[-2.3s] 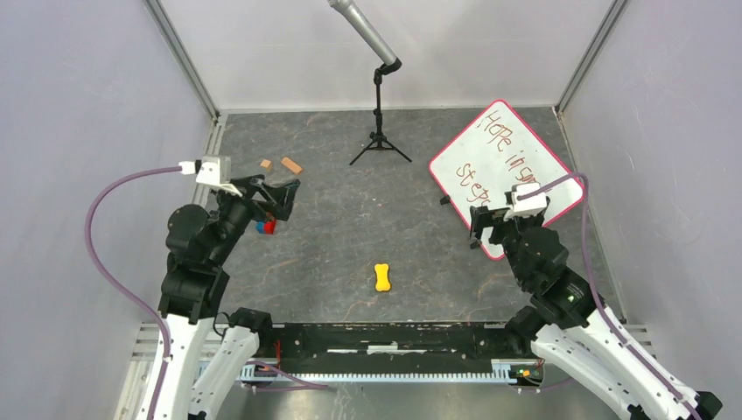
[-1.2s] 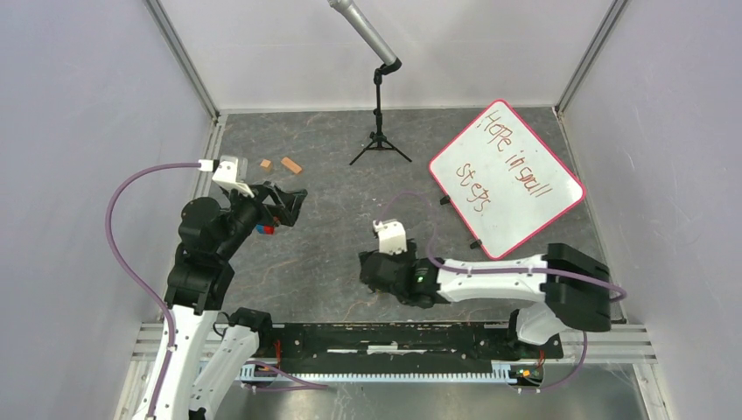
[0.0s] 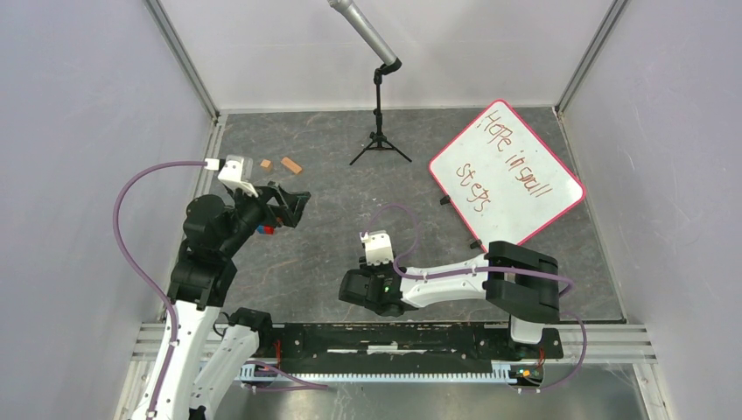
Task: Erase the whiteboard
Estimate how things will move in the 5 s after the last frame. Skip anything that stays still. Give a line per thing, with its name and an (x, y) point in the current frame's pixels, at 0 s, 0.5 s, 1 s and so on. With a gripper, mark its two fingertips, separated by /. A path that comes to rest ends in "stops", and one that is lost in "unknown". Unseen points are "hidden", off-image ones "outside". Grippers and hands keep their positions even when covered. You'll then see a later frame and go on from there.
robot's left gripper: (278, 188)/(308, 192) (281, 188)/(310, 193) (285, 188)/(314, 191) (357, 201)/(380, 202) (398, 186)/(419, 191) (395, 192)/(416, 201) (396, 194)/(416, 204) (396, 194)/(417, 203) (406, 187)/(427, 196) (424, 183)/(438, 181) (437, 195)/(447, 194)
robot's right gripper: (375, 274)/(389, 271) (376, 273)/(387, 270) (389, 264)/(390, 264) (451, 218)/(466, 214) (444, 241)/(472, 248) (450, 238)/(468, 247) (452, 241)/(466, 248) (452, 242)/(461, 246) (459, 214)/(468, 212) (487, 184)/(496, 181) (479, 187)/(496, 178)

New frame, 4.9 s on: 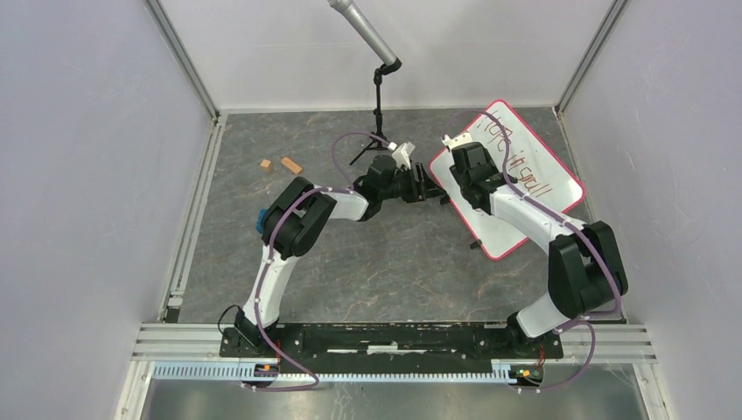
robot's right gripper: (479, 187)/(496, 178) (482, 186)/(497, 178) (481, 188)/(495, 181) (472, 188)/(480, 184) (465, 192)/(473, 188) (483, 182)/(491, 179) (478, 190)/(486, 188) (487, 198)/(496, 196) (483, 208)/(491, 206) (483, 204)/(492, 202) (479, 172)/(488, 170)

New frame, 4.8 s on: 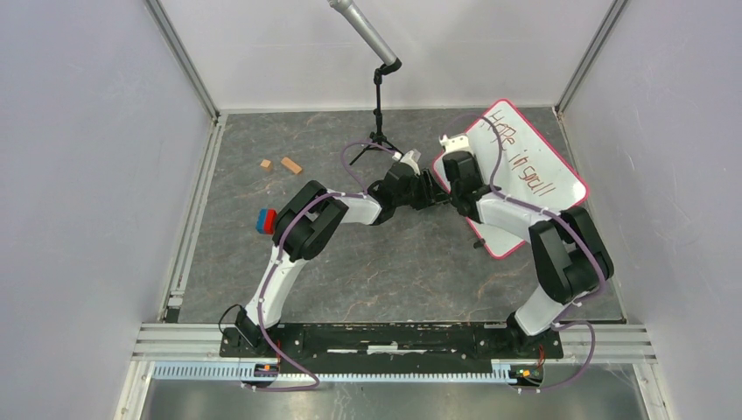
robot's right gripper: (471, 180)/(479, 178) (472, 169)/(480, 166) (467, 164)/(475, 161) (465, 159)/(472, 157) (471, 162)/(479, 160) (539, 171)/(549, 171) (522, 172)/(531, 172) (537, 177)/(546, 178) (532, 171)/(541, 171) (541, 172)/(551, 174) (563, 186)/(572, 190)

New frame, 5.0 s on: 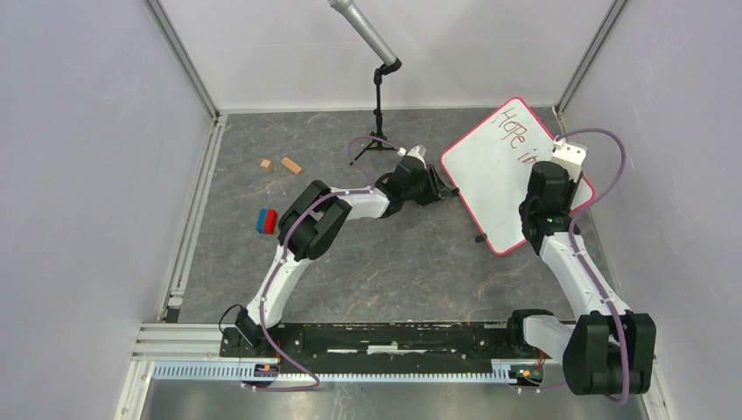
robot's right gripper: (564, 187)/(573, 190) (542, 170)/(551, 172) (527, 154)/(536, 155) (534, 152)/(558, 155) (531, 159)/(547, 160) (514, 147)/(523, 147) (547, 146)/(556, 147) (518, 133)/(527, 133) (537, 146)/(546, 147) (504, 136)/(512, 136) (523, 133)/(531, 133)

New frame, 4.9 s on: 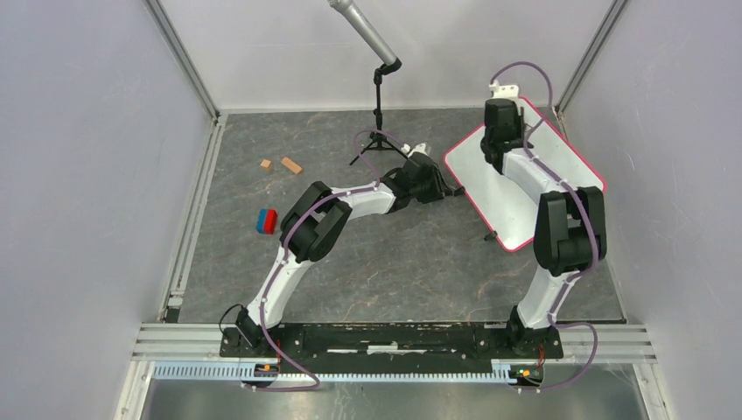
robot's right gripper: (515, 135)/(524, 135) (522, 134)/(532, 133) (521, 133)/(530, 133) (524, 129)/(534, 129) (513, 122)/(522, 121) (506, 128)/(515, 126) (527, 123)/(536, 122) (506, 126)/(515, 125) (513, 122)/(541, 120) (520, 109)/(546, 107) (516, 113)/(537, 111)

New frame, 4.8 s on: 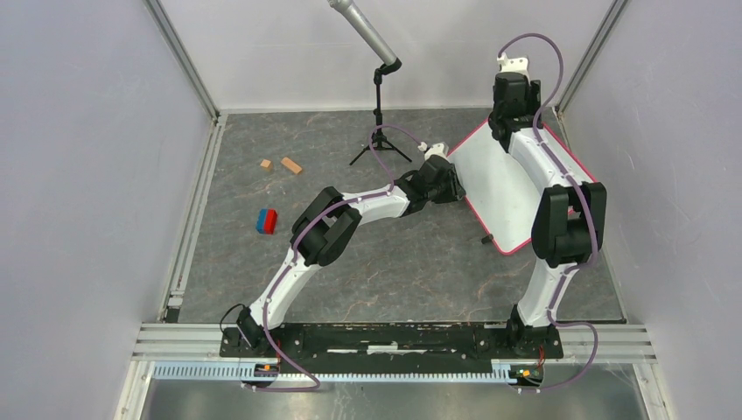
robot's right gripper: (517, 111)/(539, 109) (519, 113)/(533, 111) (519, 116)/(528, 114) (504, 128)/(512, 126) (512, 123)/(520, 122) (500, 121)/(508, 119) (508, 112)/(516, 111) (497, 124)/(505, 122) (505, 111)/(513, 109) (496, 118)/(504, 115) (491, 120)/(498, 118)

